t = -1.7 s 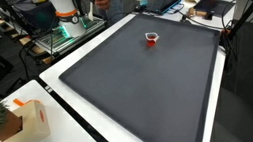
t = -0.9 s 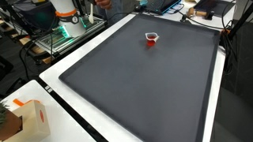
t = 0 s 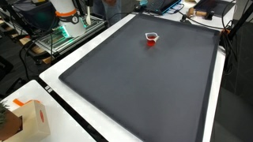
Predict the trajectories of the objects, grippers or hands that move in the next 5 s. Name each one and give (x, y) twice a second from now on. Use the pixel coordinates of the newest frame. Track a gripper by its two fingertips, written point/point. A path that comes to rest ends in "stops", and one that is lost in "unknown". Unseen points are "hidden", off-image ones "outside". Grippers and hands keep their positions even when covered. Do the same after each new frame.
cream plastic spoon: (89, 16) (89, 16) (89, 16) (89, 16) (89, 16) (108, 13) (128, 10) (143, 11) (147, 16) (151, 22) (152, 23)
gripper: (87, 6)/(89, 5) (87, 6)/(89, 5) (87, 6)/(89, 5) (87, 6)/(89, 5) (88, 6)/(89, 5) (101, 2)/(102, 1) outside (143, 2)/(144, 0) (152, 11)/(152, 9) (150, 20)/(150, 17) (149, 22)/(149, 19)

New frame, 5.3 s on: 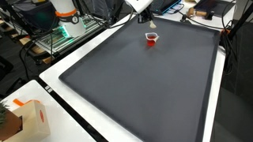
cream plastic spoon: (152, 23) (153, 17) (153, 13) (153, 13) (153, 16) (152, 18) (149, 25) (146, 32) (143, 37) (146, 39) (149, 41)
gripper: (149, 20)/(149, 18) (151, 13)/(151, 11) (152, 5)/(152, 3) (154, 1)/(155, 0) (155, 2)/(156, 2) (154, 4)/(155, 4) (151, 10)/(152, 10) (150, 19)/(151, 20) (149, 24)/(150, 25) (151, 27)/(152, 28) (152, 29)/(153, 29)

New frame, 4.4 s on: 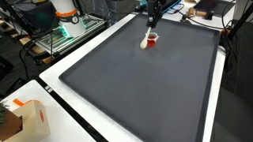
cream plastic spoon: (145, 39) (149, 41) (152, 43) (154, 39) (157, 28) (157, 13) (157, 6) (157, 4) (157, 4) (156, 10) (154, 18)
gripper: (151, 27)/(152, 28) (152, 28)/(153, 29) (156, 31)/(157, 31) (159, 27)/(160, 27) (160, 13)/(161, 14) outside outside outside outside outside (154, 10)/(155, 8)

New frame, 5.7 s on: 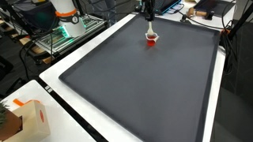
cream plastic spoon: (150, 29) (151, 33) (151, 35) (151, 35) (152, 35) (152, 34) (152, 33) (152, 33) (153, 32) (153, 29) (155, 20)
gripper: (149, 21)/(150, 20) (150, 26)/(151, 25) (150, 28)/(150, 27) (150, 29)/(151, 27) (150, 31)/(150, 29) (149, 29)/(150, 27) (148, 29)/(149, 27) (148, 29)/(149, 27) (148, 30)/(149, 27) (147, 28)/(148, 25) (150, 18)/(150, 16)

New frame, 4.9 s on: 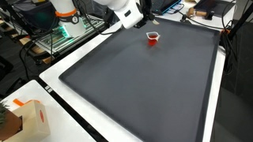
cream plastic spoon: (154, 21) (157, 11) (154, 16) (151, 21) (147, 26) (146, 32) (145, 37) (144, 37) (148, 32) (152, 26) (151, 28)
gripper: (149, 20)/(150, 17) (151, 10)/(152, 7) (154, 4)/(155, 0) (150, 7)/(152, 3) (142, 20)/(144, 17) (141, 26)/(143, 24) (145, 27)/(146, 25) (145, 27)/(146, 26) (149, 21)/(150, 20) (155, 12)/(156, 11) (152, 12)/(153, 12)

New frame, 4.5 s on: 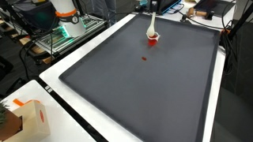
cream plastic spoon: (152, 26) (151, 29) (150, 32) (150, 36) (151, 41) (152, 44) (152, 45) (150, 43) (150, 37) (153, 30) (157, 23)
gripper: (155, 12)/(155, 11) (152, 12)/(153, 12) (155, 16)/(155, 17) (157, 22)/(158, 23) (157, 27)/(158, 28) (157, 32)/(157, 33) (158, 32)/(158, 33) (156, 31)/(156, 31) (156, 25)/(156, 25) (159, 17)/(160, 17) (161, 11)/(162, 10)

